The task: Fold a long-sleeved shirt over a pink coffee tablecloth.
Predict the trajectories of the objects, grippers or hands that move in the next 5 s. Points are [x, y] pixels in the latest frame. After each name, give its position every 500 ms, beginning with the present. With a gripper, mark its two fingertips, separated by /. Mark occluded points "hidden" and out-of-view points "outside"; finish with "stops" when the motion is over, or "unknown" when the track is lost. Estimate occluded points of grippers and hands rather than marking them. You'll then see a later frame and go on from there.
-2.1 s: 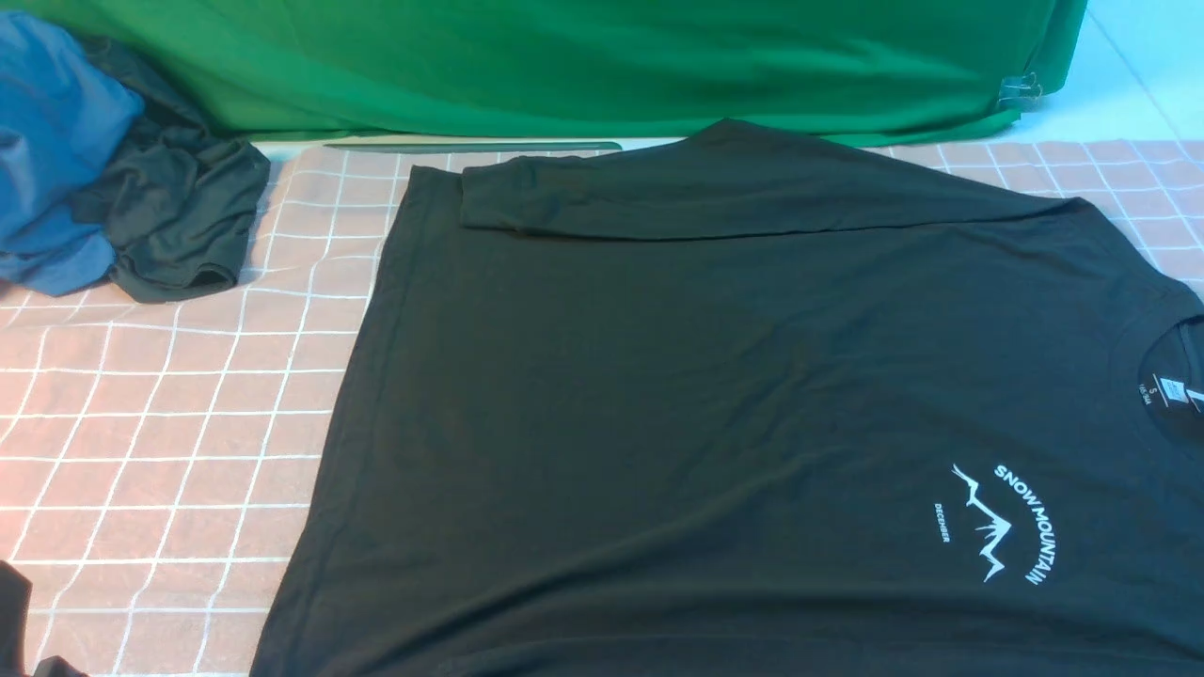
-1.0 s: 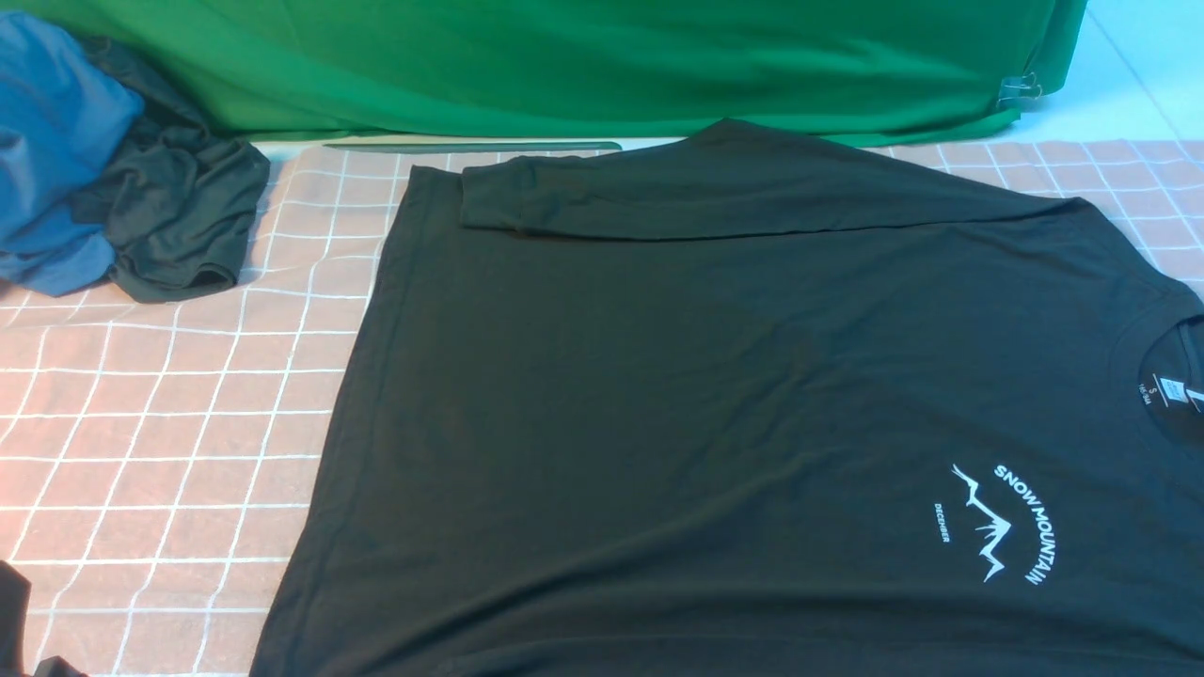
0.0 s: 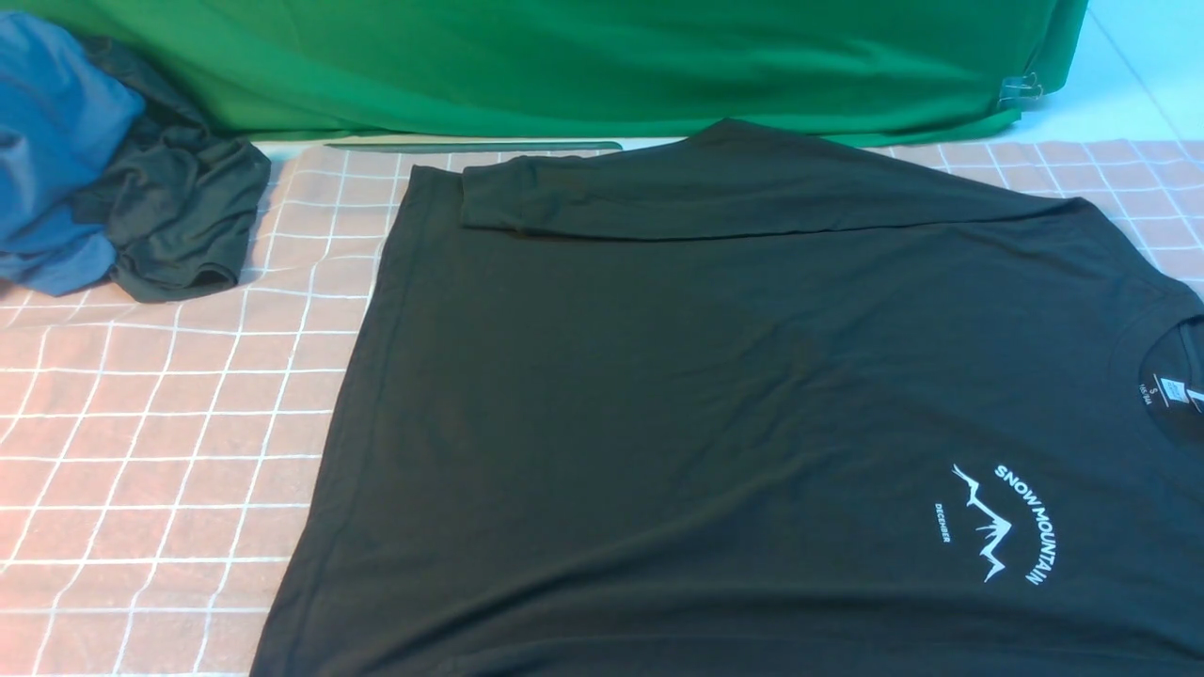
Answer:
robot's left gripper: outside [253, 496]/[255, 495] outside [367, 665]/outside outside outside [427, 548]/[433, 551] [441, 333]/[447, 335] [426, 251]/[431, 252] [438, 192]/[442, 194] [418, 157]/[453, 174]
robot's right gripper: outside outside [1126, 366]/[1133, 364] [1067, 370]/[1073, 367] [1068, 363]/[1074, 360] [1068, 361]/[1074, 359] [1068, 361]/[1074, 359] [1068, 352]/[1075, 350] [1067, 347]/[1075, 345] [1066, 347]/[1075, 345] [1062, 380]/[1074, 377]

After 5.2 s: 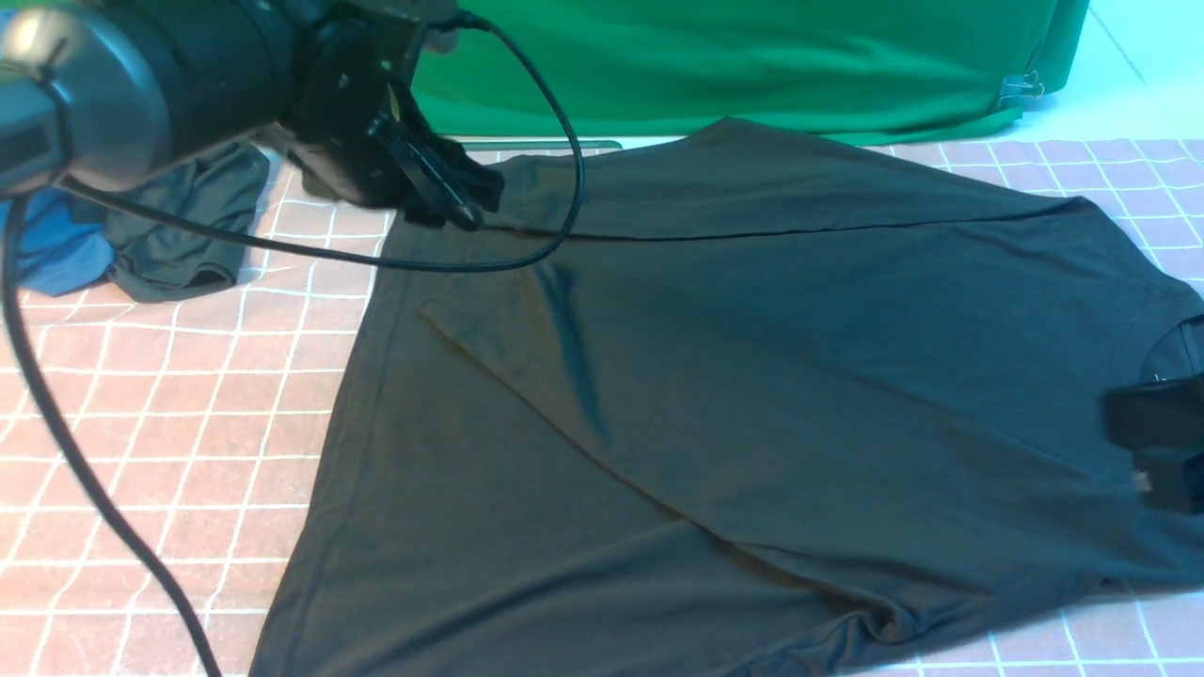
robot's left gripper: [389, 194]/[440, 208] [469, 403]/[471, 403] [463, 611]/[465, 612] [449, 603]/[451, 604] [446, 611]/[448, 611] [320, 394]/[323, 393] [371, 166]/[373, 165] [433, 164]/[483, 153] [446, 192]/[498, 183] [478, 210]/[489, 210] [464, 125]/[469, 125]
robot's right gripper: [1125, 404]/[1139, 400] [1095, 513]/[1149, 498] [1012, 578]/[1076, 562] [1052, 592]/[1058, 590] [1095, 617]/[1103, 614] [964, 408]/[1019, 394] [1002, 438]/[1008, 435] [1033, 412]/[1039, 410] [1030, 406]/[1036, 403] stops

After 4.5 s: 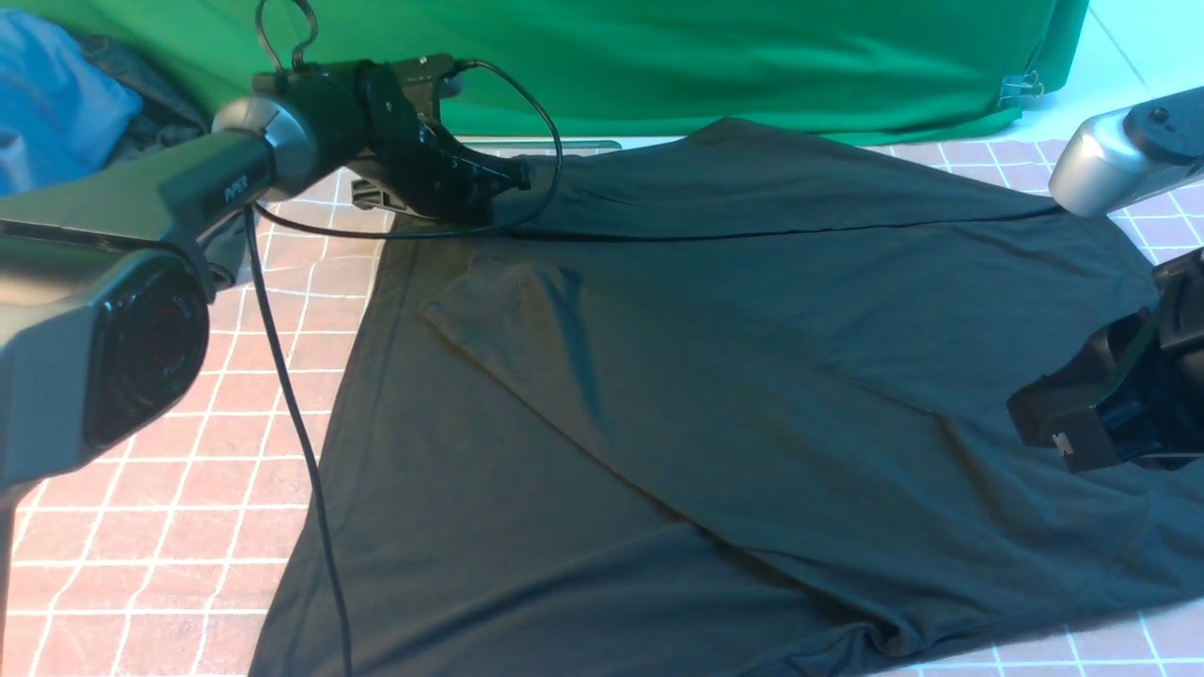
robot's left gripper: [478, 210]/[489, 210] [464, 125]/[469, 125] [441, 180]/[447, 179] [423, 245]/[430, 244] [424, 343]/[431, 341] [389, 357]/[428, 348] [212, 645]/[274, 632] outside/[303, 667] [257, 660]/[263, 660] [226, 607]/[232, 606] [233, 589]/[239, 589]
robot's right gripper: [1028, 403]/[1035, 400] [1026, 397]/[1033, 395] [1023, 391]/[1032, 387] [1011, 353]/[1022, 349] [1005, 336]/[1017, 331] [1002, 335]/[1016, 330] [1006, 349]/[1020, 343] [1001, 334]/[1017, 327] [1075, 372]/[1096, 363] outside [1019, 607]/[1106, 603]

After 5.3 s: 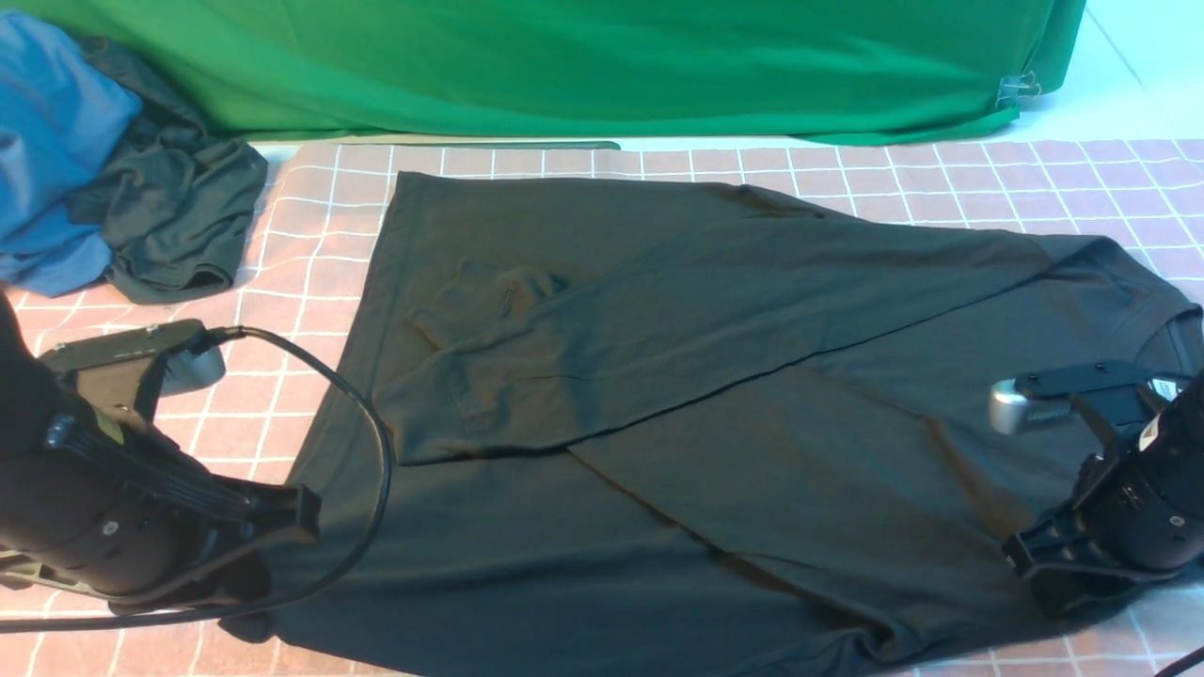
dark long-sleeved shirt: [728, 431] [745, 394] [756, 322] [753, 311] [752, 310] [752, 310] [754, 308] [759, 300] [763, 292] [768, 284] [772, 276]
robot's left gripper: [236, 586]/[241, 586] [248, 440]/[254, 438] [310, 234]/[315, 233] [374, 221]/[377, 220] [385, 232]/[389, 230] [386, 233]/[390, 232] [385, 228]/[389, 227] [388, 143]/[391, 141] [380, 136]/[385, 134] [357, 133]/[395, 117] [559, 239]/[561, 239]
robot's right gripper: [1029, 603]/[1069, 595] [1078, 510]/[1088, 507] [1081, 303]/[1091, 301] [983, 232]/[1034, 227] [886, 317]/[923, 288] [826, 329]/[857, 294] [842, 287]/[849, 280] [859, 164]/[868, 157] [819, 156]/[829, 148] [813, 135]/[840, 117] [843, 163]/[848, 160]

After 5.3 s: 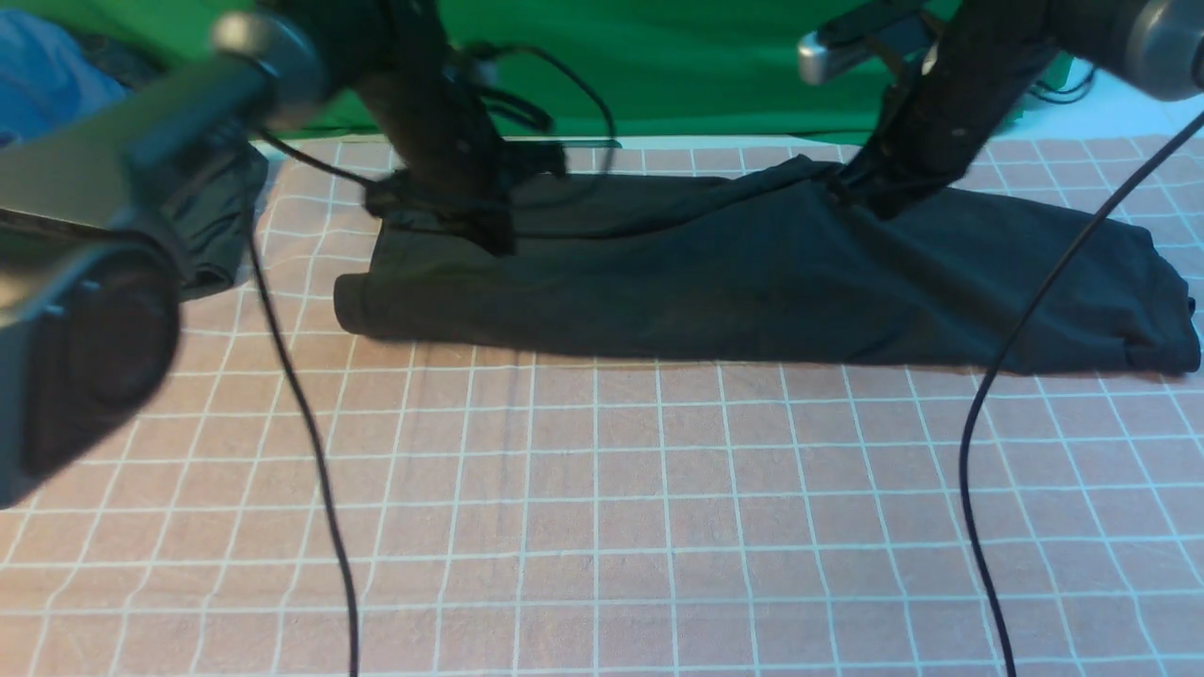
robot's left gripper: [501, 239]/[503, 239] [317, 241]/[321, 240] [316, 284]/[396, 263] [352, 347]/[361, 345] [324, 331]/[326, 331] [312, 350]/[318, 349] [315, 335]/[394, 320] [364, 368]/[430, 346] [380, 345]/[382, 345] [301, 322]/[303, 322] [333, 301]/[364, 294]
robot's right gripper: [881, 202]/[885, 200] [988, 208]/[993, 207] [995, 240]/[999, 239] [1169, 270]/[1181, 269] [1153, 327]/outside [1129, 354]/outside [1131, 362]/[1195, 365] [1131, 362]/[1195, 365] [1148, 364]/[1177, 364] [1177, 407]/[1191, 407] [1194, 377]/outside

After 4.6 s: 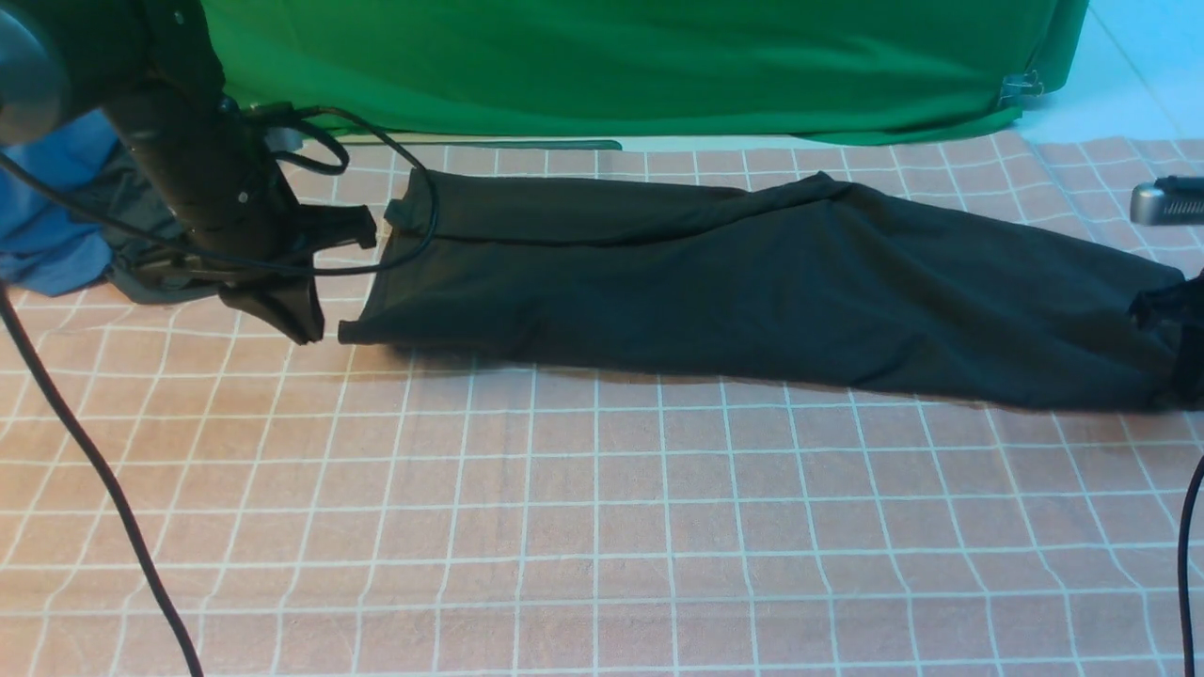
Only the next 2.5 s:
dark long-sleeved shirt: [775, 292] [775, 292] [777, 292] [781, 292] [739, 353] [705, 402]
robot's left gripper: [307, 327]/[309, 327] [321, 290]/[377, 277] [340, 365]/[423, 340] [383, 359]/[389, 358] [278, 313]/[284, 311] [170, 465]/[178, 463]
robot's right gripper: [1187, 394]/[1200, 394] [1194, 375]/outside [1192, 371]/outside [1192, 369]/outside outside outside

